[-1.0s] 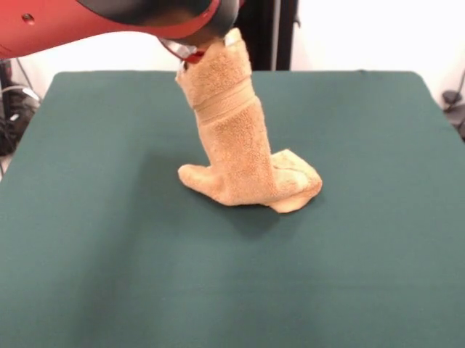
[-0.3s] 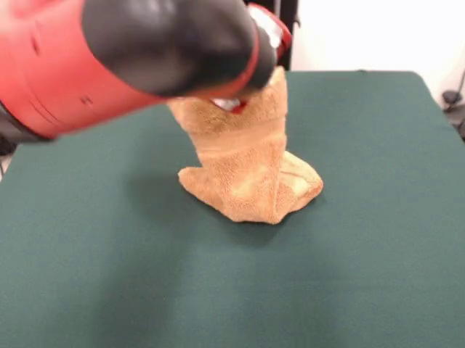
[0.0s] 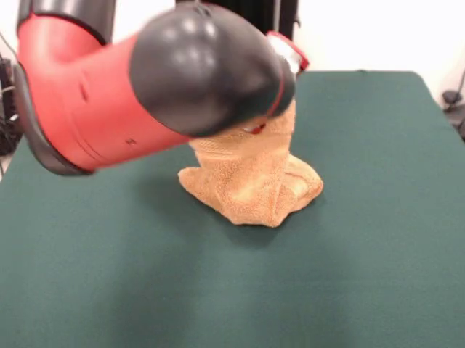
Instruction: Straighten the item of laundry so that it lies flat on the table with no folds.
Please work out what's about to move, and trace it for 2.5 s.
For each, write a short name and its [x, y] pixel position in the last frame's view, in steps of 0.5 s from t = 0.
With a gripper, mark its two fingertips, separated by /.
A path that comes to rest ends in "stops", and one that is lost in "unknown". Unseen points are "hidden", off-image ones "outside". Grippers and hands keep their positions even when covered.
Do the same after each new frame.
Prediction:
orange towel: [247, 160] [252, 159] [267, 165] [271, 175] [270, 175] [267, 167]
gripper: [291, 98]/[291, 98] [318, 140]/[318, 140] [353, 161]/[353, 161] [380, 156]/[380, 156] [363, 123]/[363, 123] [313, 73]/[313, 73]

